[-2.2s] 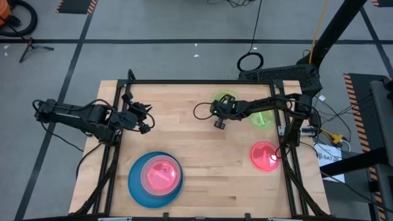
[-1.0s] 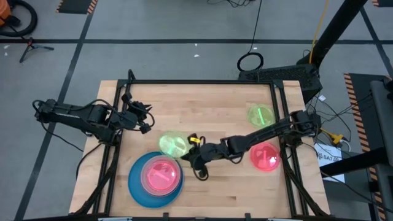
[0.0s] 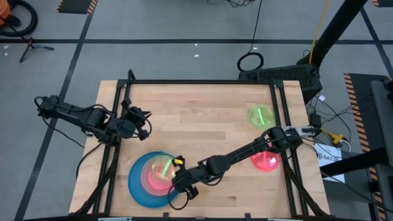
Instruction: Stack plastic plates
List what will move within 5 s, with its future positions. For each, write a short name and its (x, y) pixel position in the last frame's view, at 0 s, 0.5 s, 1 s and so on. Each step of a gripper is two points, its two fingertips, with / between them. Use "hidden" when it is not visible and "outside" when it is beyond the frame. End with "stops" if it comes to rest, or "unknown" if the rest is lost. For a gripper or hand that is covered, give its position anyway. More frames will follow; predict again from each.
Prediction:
robot's left gripper: (151, 112)/(152, 114) (152, 117)/(152, 119) (153, 122)/(154, 124) stops
robot's right gripper: (172, 180)/(172, 180) (172, 183)/(171, 180) (175, 168)/(175, 166) (179, 159)/(179, 159) (179, 160)/(179, 160) (177, 163)/(177, 163) (192, 158)/(192, 158) (229, 160)/(229, 160) (247, 154)/(247, 154) (247, 154)/(251, 152) (247, 156)/(251, 154)

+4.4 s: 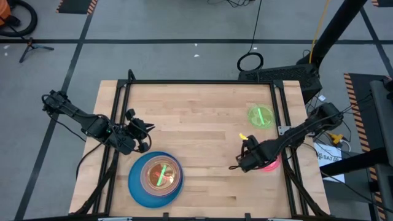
translucent pink plate: (265, 156) (265, 156) (264, 155) (259, 152) (239, 148) (207, 147) (187, 158) (170, 172) (167, 174) stops
robot's right gripper: (248, 153)/(251, 152) (246, 156)/(251, 154) (247, 156)/(250, 155) (246, 157)/(247, 157) (234, 156)/(234, 156) (207, 161)/(207, 161) (184, 173)/(184, 173) (177, 185)/(177, 184) (176, 186)/(174, 182) (176, 184)/(174, 180) (181, 160)/(180, 156)

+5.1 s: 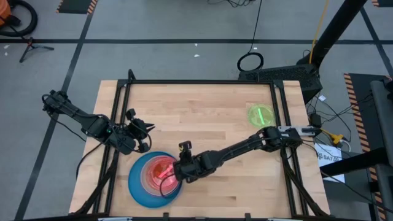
translucent green plate: (261, 116) (261, 116) (261, 116) (261, 116) (261, 116) (261, 116) (261, 116) (261, 116) (252, 112) (204, 124) (179, 153)
robot's right gripper: (180, 161)/(180, 157) (177, 162)/(177, 160) (203, 145)/(202, 144) (212, 126)/(212, 126) (232, 119)/(232, 119) (245, 120)/(248, 119) (243, 119)/(246, 118) (244, 119)/(246, 118) (239, 117)/(239, 117) (204, 135)/(204, 135) (182, 168)/(182, 168)

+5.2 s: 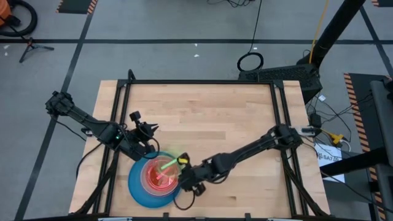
translucent green plate: (168, 164) (168, 167) (167, 170) (166, 172) (164, 173) stops
robot's left gripper: (158, 124)/(159, 126) (158, 124)/(159, 126) (158, 125)/(159, 126) (158, 125)/(159, 126) (158, 125)/(159, 126) (158, 126)/(159, 128) (158, 129)/(159, 131) (162, 137)/(162, 139) (167, 159)/(166, 160) (159, 139)/(158, 141) (152, 132)/(152, 134)
robot's right gripper: (179, 176)/(179, 176) (177, 184)/(175, 182) (181, 167)/(180, 165) (184, 161)/(184, 160) (177, 164)/(177, 163) (184, 158)/(184, 158) (200, 143)/(200, 143) (220, 132)/(220, 132) (235, 126)/(235, 126) (243, 125)/(243, 125) (249, 123)/(249, 123)

